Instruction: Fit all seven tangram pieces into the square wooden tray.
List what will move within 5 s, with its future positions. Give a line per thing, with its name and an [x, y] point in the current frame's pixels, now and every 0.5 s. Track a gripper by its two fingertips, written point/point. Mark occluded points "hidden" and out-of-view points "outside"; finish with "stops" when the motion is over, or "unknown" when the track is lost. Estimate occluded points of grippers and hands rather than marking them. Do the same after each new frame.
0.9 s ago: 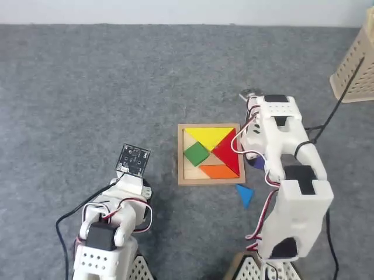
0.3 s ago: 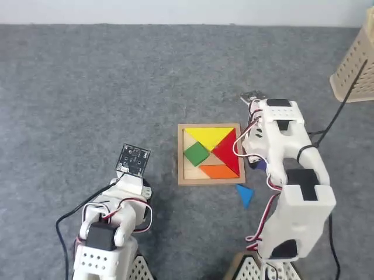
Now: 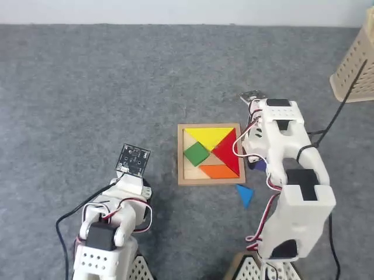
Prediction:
purple triangle tangram piece: [263, 161] [252, 159] [211, 160] [199, 166] [194, 169] stops
right gripper: [254, 160]/[269, 156] [245, 159]/[259, 153] [203, 163]/[216, 154] [191, 169]/[204, 160] [186, 172]/[198, 163] [185, 173]/[198, 164] [185, 173]/[198, 163] [201, 162]/[215, 154] [233, 183]/[247, 176] [239, 194]/[253, 186] [239, 197]/[252, 189]

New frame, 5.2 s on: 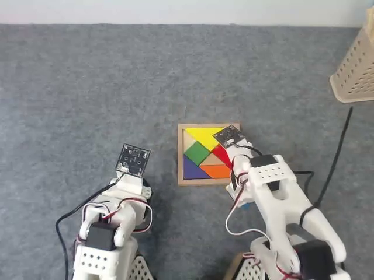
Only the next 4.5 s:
small blue triangle tangram piece: [245, 195] [245, 195] [243, 177] [202, 140] [190, 140] [187, 141] stops
right gripper: [240, 198]/[252, 190] [240, 197]/[251, 190] [237, 178]/[249, 173] [196, 140]/[209, 135] [184, 140]/[197, 135] [181, 141]/[194, 136] [193, 149]/[207, 144] [224, 166]/[238, 162] [255, 183]/[268, 181] [274, 193]/[287, 192]

